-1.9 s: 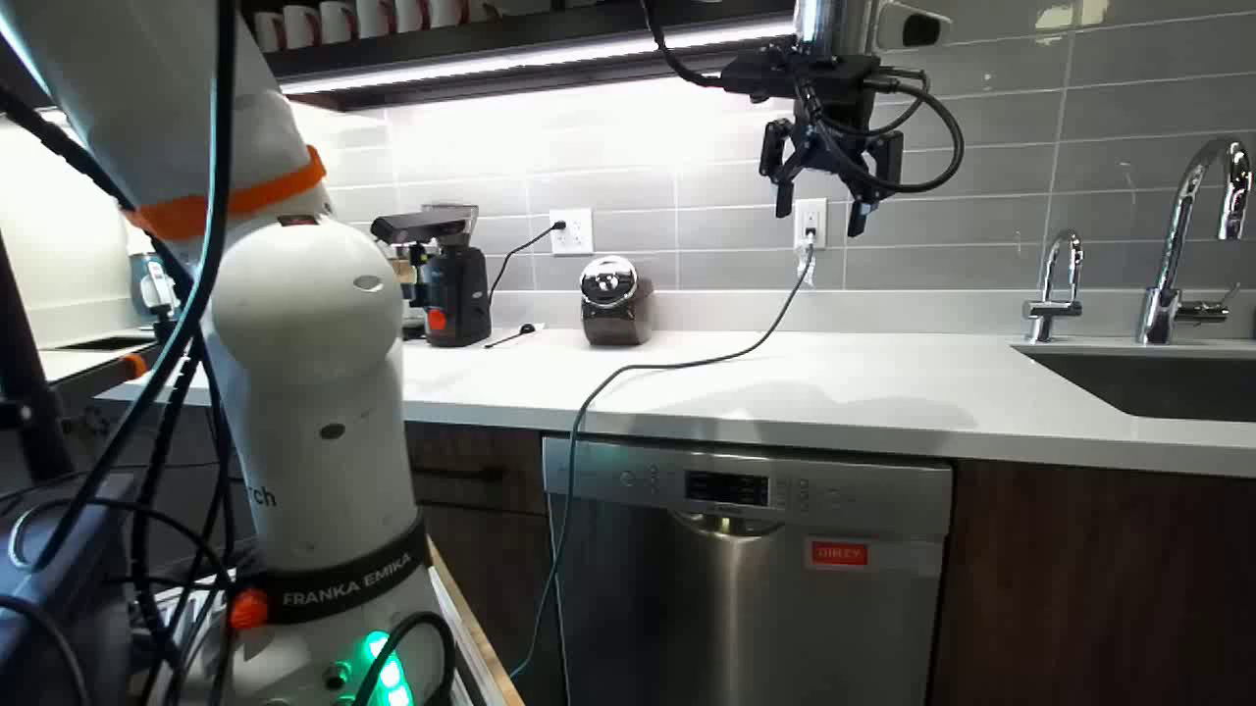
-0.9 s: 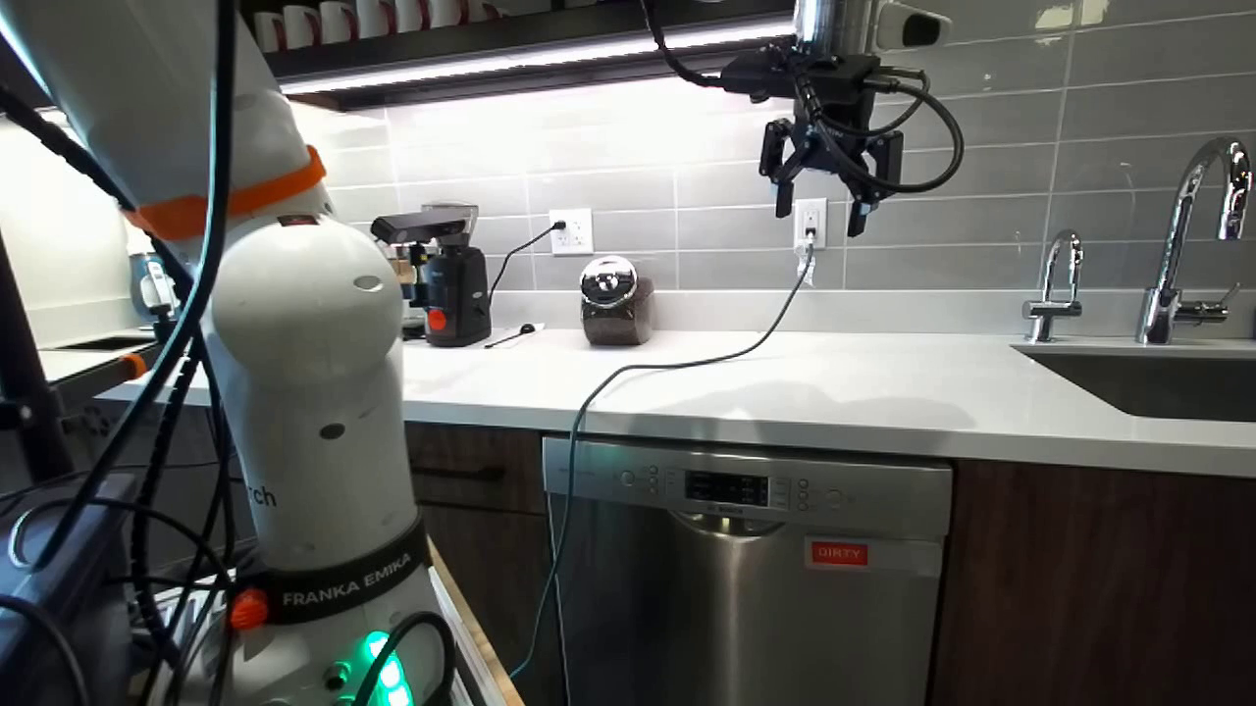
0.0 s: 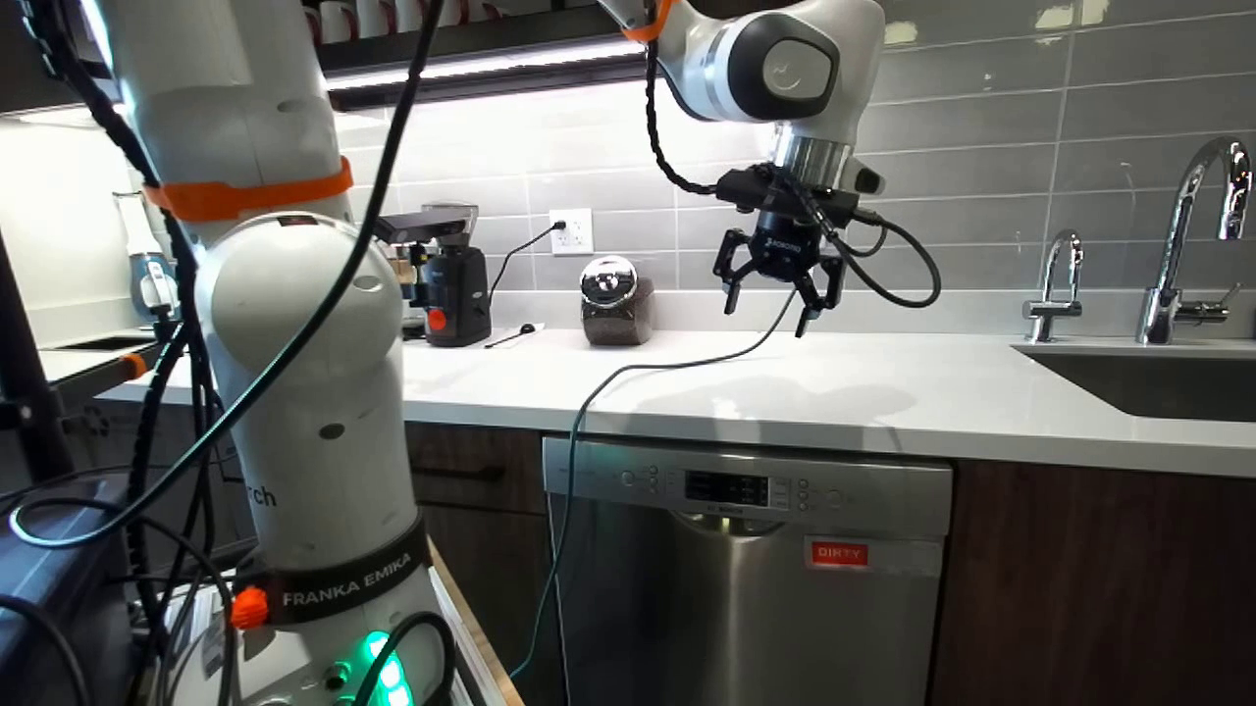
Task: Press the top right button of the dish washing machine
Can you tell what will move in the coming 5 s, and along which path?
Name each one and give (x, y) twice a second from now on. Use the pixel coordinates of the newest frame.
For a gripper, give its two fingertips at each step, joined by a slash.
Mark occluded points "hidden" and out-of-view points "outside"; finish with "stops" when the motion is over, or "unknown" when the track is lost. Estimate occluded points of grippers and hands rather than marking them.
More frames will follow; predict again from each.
gripper: (799, 336)/(733, 316) (803, 351)/(735, 337) (813, 380)/(742, 371) (809, 414)/(738, 404) (804, 449)/(733, 437) (803, 459)/(733, 445) (801, 458)/(731, 445) (807, 469)/(737, 462) (797, 480)/(743, 474) (773, 494)/(760, 492) (771, 503)/(770, 503)

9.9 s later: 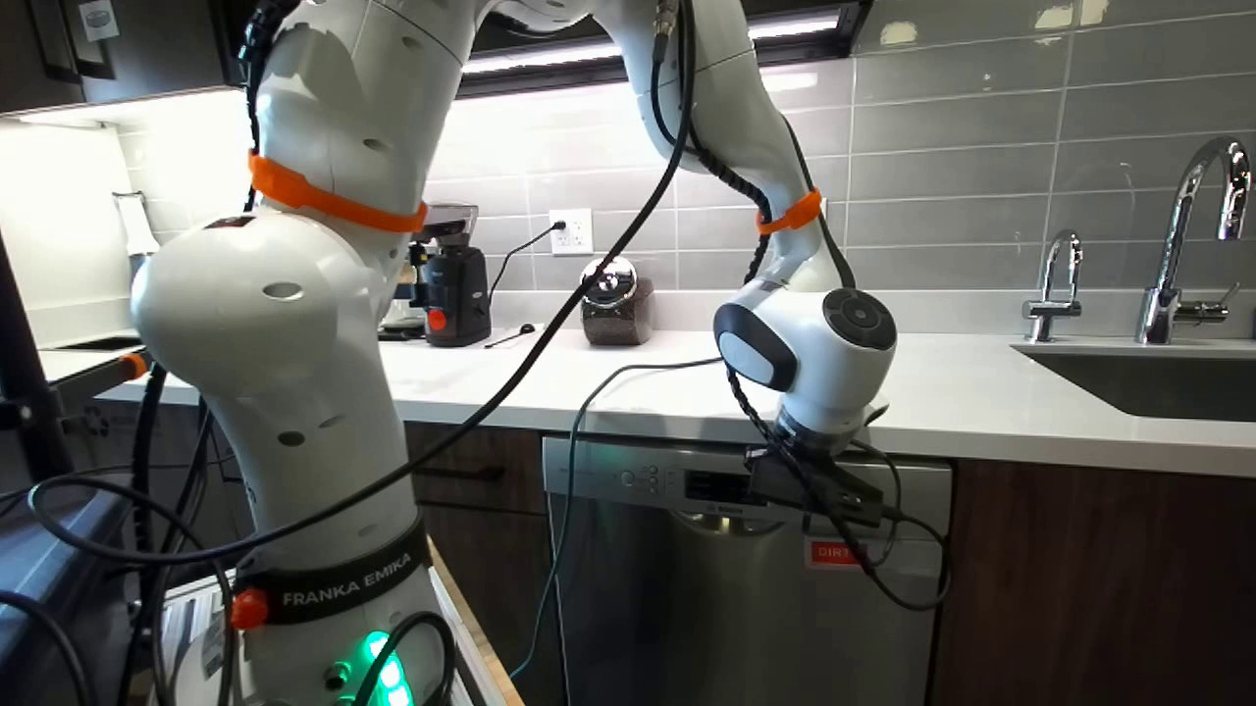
gripper: (778, 499)/(777, 499) (778, 499)/(777, 499) (778, 499)/(777, 499) (778, 499)/(777, 499) (778, 499)/(777, 499) (778, 499)/(777, 498) (768, 496)/(768, 496) (769, 502)/(768, 501) (789, 505)/(756, 497) (813, 498)/(745, 485) (817, 484)/(746, 474)

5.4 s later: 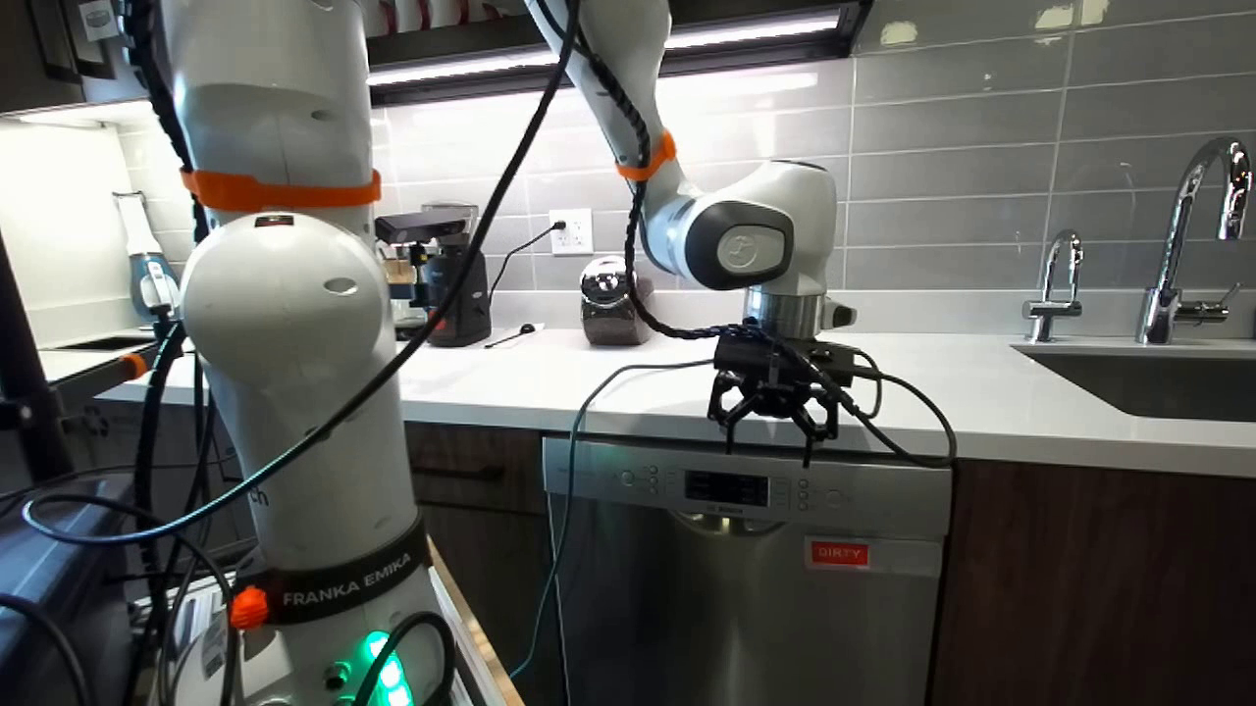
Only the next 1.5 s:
gripper: (803, 465)/(733, 453) (801, 429)/(730, 420) (797, 395)/(726, 390) (804, 365)/(732, 367)

